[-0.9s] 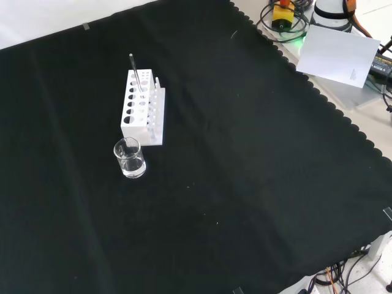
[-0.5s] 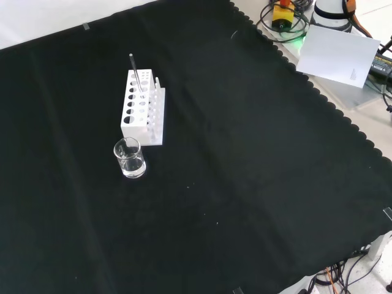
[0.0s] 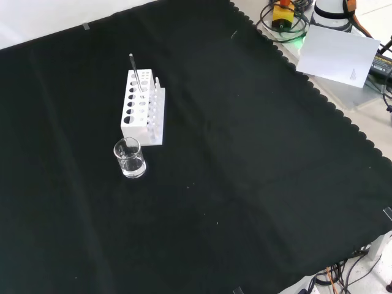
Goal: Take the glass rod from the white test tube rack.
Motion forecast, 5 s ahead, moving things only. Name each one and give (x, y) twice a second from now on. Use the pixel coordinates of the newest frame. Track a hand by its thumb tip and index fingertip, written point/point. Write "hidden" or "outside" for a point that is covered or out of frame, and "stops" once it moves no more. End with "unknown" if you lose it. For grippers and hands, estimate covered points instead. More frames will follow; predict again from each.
white robot hand: outside outside outside (164, 7)/(122, 2) (145, 20)/(106, 14) (140, 31)/(104, 28) (140, 39)/(110, 35) (140, 43)/(114, 40) (141, 47)/(118, 45) (143, 52)/(123, 52) (145, 64)/(127, 65)

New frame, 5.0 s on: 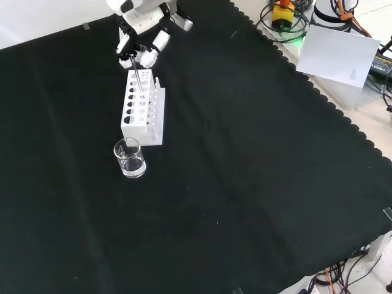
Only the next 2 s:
glass rod: (140, 83) (140, 85) (138, 75) (138, 60) (137, 46)
white robot hand: (145, 64)/(127, 65) (141, 64)/(131, 67) (141, 56)/(132, 57) (140, 36)/(130, 36) (138, 16)/(128, 16)

